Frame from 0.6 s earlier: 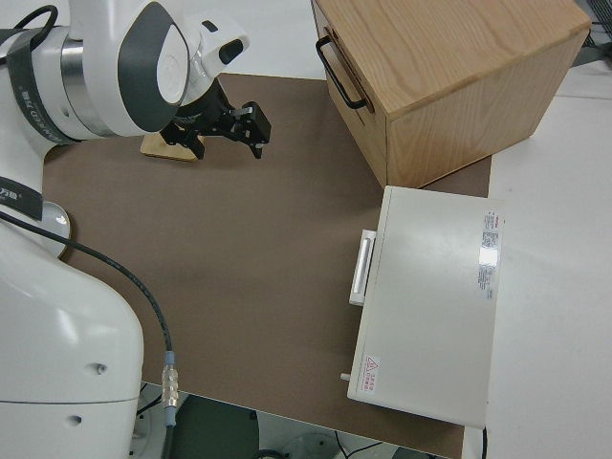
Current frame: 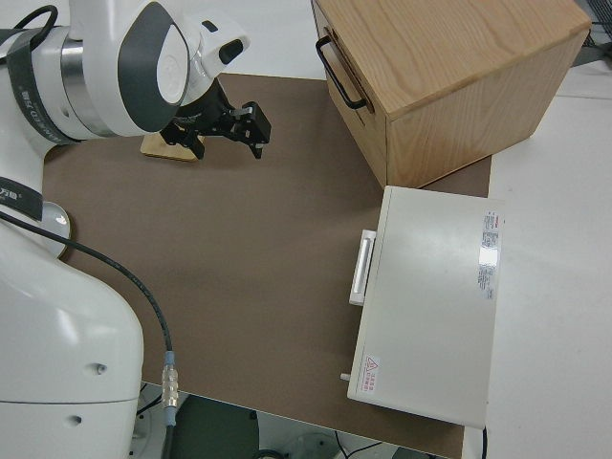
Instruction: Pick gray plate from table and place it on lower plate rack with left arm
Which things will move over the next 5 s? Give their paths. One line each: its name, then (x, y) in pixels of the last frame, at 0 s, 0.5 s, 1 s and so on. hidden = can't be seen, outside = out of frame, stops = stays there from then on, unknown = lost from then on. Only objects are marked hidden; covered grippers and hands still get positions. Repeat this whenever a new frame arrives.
gray plate: (40, 231) (40, 231) (40, 231) (40, 231) (40, 231) (40, 231) (40, 231) (41, 231) (43, 230) (44, 227) (42, 217)

